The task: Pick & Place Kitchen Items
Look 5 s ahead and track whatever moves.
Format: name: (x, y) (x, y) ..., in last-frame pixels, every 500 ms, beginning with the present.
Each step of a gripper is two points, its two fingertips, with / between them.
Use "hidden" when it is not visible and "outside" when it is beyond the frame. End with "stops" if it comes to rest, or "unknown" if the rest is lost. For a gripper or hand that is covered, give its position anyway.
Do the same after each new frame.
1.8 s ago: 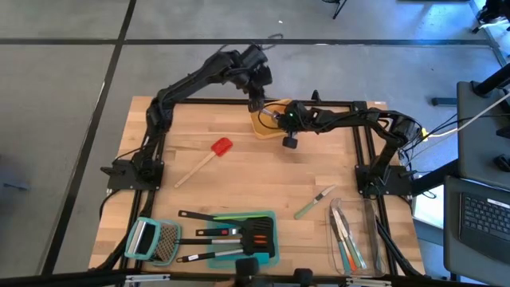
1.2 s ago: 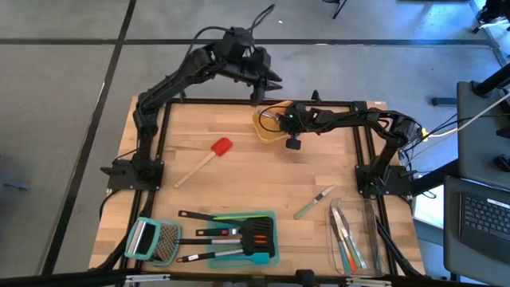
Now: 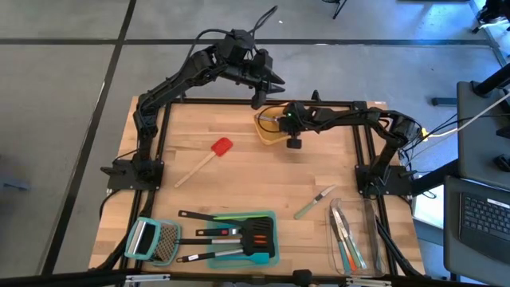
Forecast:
robot's left gripper: (284, 83)/(284, 90) (283, 84)/(284, 90) (282, 86)/(282, 92) (277, 96)/(277, 101) (275, 121)/(275, 121) (269, 119)/(269, 119) (271, 131)/(271, 131) (256, 140)/(256, 140) (252, 141)/(252, 141) stops
robot's right gripper: (286, 128)/(286, 126) (284, 130)/(285, 123) (280, 124)/(282, 115) (278, 138)/(278, 129) (281, 153)/(281, 153) (285, 152)/(285, 152) (295, 151)/(295, 151) (285, 156)/(285, 156) (277, 150)/(277, 150) (272, 140)/(272, 140) (269, 129)/(269, 129)

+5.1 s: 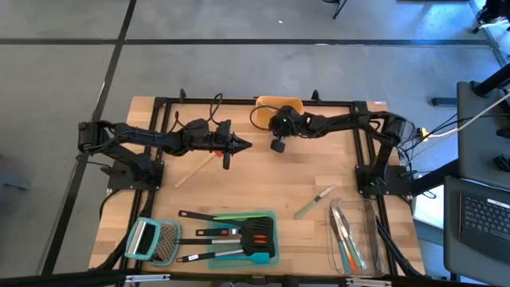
robot's left gripper: (252, 145)/(252, 145) (252, 147)/(252, 147) (247, 148)/(247, 148) (228, 147)/(228, 147) (210, 160)/(210, 160) (205, 161)/(205, 161) (203, 156)/(203, 156) (215, 145)/(215, 145) (222, 147)/(222, 147) (228, 147)/(228, 148) (211, 153)/(213, 155)
robot's right gripper: (269, 129)/(269, 129) (268, 137)/(268, 137) (257, 147)/(257, 147) (254, 151)/(254, 151) (248, 149)/(248, 149) (239, 148)/(237, 138) (239, 151)/(238, 140) (243, 153)/(242, 146) (254, 159)/(253, 156) (260, 167)/(259, 165) (260, 167)/(259, 165)

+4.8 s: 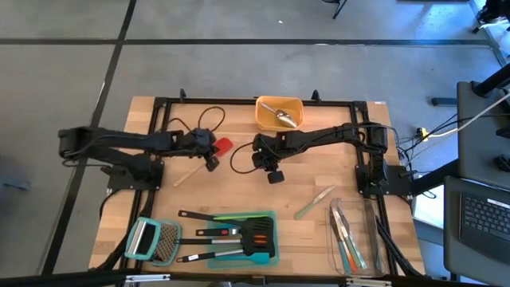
red spatula with wooden handle: (203, 161) (204, 161) (206, 161) (212, 162) (220, 163) (227, 168) (231, 174) stops
robot's left gripper: (220, 149)/(221, 149) (207, 152)/(212, 158) (212, 152)/(215, 158) (222, 156)/(224, 160) (231, 158)/(232, 162) (246, 166)/(247, 170) (244, 169)/(245, 176) (238, 167)/(239, 177) (237, 170)/(238, 180) (233, 168)/(235, 178) (231, 165)/(232, 175)
robot's right gripper: (261, 168)/(260, 165) (259, 168)/(259, 165) (261, 171)/(260, 168) (263, 173)/(262, 170) (265, 172)/(264, 169) (263, 172)/(261, 170) (263, 169)/(261, 165) (263, 169)/(259, 159) (262, 176)/(258, 164) (260, 179)/(257, 169) (260, 180)/(257, 171)

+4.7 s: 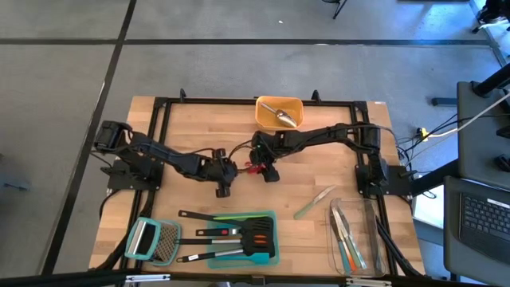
red spatula with wooden handle: (233, 171) (232, 172) (232, 172) (230, 173) (223, 176) (220, 183) (229, 208) (236, 229) (237, 243) (237, 249) (236, 248)
robot's left gripper: (232, 168)/(234, 178) (230, 160)/(231, 169) (230, 162)/(230, 163) (235, 171)/(235, 171) (229, 171)/(229, 171) (222, 185)/(222, 185) (229, 204)/(229, 204) (239, 234)/(239, 234) (232, 248)/(232, 248) (231, 252)/(231, 252) (235, 251)/(235, 251)
robot's right gripper: (260, 181)/(257, 170) (260, 181)/(257, 171) (259, 180)/(256, 171) (261, 174)/(258, 163) (263, 173)/(260, 161) (268, 179)/(264, 166) (278, 185)/(274, 172) (284, 188)/(281, 174) (287, 193)/(283, 179) stops

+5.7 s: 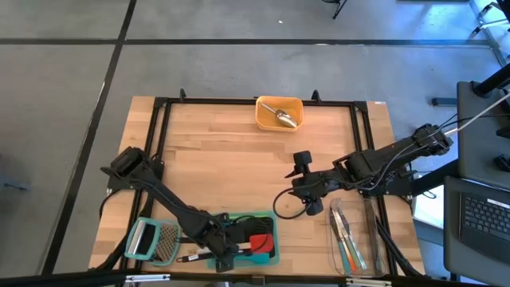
small green-handled knife: (315, 203) (315, 203) (315, 203) (315, 203) hidden (315, 203) (314, 203) (313, 203) (304, 191) (292, 177) (284, 170)
robot's left gripper: (234, 241)/(235, 252) (240, 220)/(242, 232) (237, 198)/(241, 209) stops
robot's right gripper: (289, 192)/(286, 178) (298, 204)/(293, 190) (299, 217)/(295, 203) (295, 216)/(293, 203) (306, 199)/(307, 194) (318, 201)/(320, 199) (315, 201)/(316, 199) (316, 201)/(317, 200) (304, 195)/(305, 193) (288, 174)/(290, 172) (279, 167)/(280, 166)

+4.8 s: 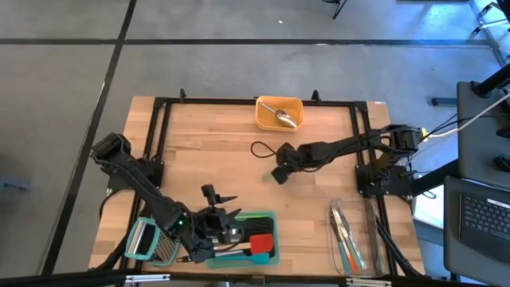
clear plastic tray: (355, 237) (355, 237) (355, 237) (355, 237) (355, 237) (351, 233) (340, 228) stops
blue-handled knife: (339, 241) (339, 241) (339, 241) (339, 241) (339, 241) (336, 235) (326, 229) stops
orange-handled knife: (343, 239) (343, 239) (343, 239) (343, 239) (343, 239) (340, 234) (330, 229) stops
long green-handled knife: (348, 238) (348, 238) (348, 238) (348, 238) (348, 238) (345, 234) (335, 228) stops
pale teal-handled knife: (351, 238) (351, 238) (351, 238) (351, 238) (351, 238) (349, 234) (339, 229) stops
robot's left gripper: (238, 196)/(241, 208) (237, 195)/(240, 206) (239, 194)/(243, 204) (253, 172)/(256, 181) (290, 173)/(290, 181) (292, 171)/(293, 178) (292, 172)/(293, 179) (292, 183)/(292, 189) (303, 204)/(303, 204) (314, 211)/(314, 211) (318, 225)/(318, 225)
robot's right gripper: (282, 166)/(284, 165) (275, 172)/(276, 171) (300, 184)/(300, 182) (309, 184)/(309, 182) (310, 186)/(310, 184) (306, 174)/(306, 172) (305, 171)/(305, 165) (301, 172)/(302, 163) (299, 162)/(303, 155) stops

